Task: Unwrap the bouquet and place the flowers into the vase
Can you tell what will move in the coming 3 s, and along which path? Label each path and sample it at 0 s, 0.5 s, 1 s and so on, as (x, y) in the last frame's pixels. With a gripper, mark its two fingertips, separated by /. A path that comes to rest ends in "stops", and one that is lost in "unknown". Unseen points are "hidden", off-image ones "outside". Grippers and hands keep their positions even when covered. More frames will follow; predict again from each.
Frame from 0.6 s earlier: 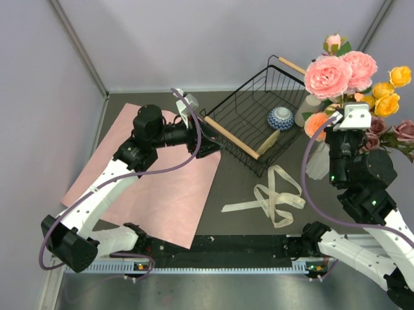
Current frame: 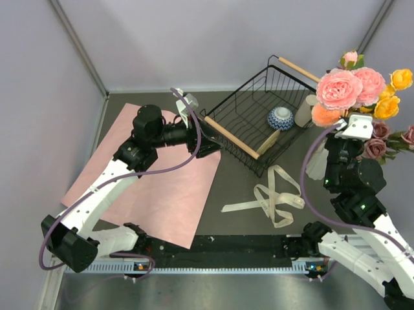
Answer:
pink peony stem: (348, 89) (347, 93) (347, 96) (353, 99) (345, 96) (348, 104) (348, 111)
robot's right gripper: (345, 116)/(345, 116) (346, 118)/(347, 119) (343, 123)/(343, 123) (345, 124)/(345, 124) (337, 129)/(344, 130) (336, 131)/(353, 134) (332, 139)/(364, 140)

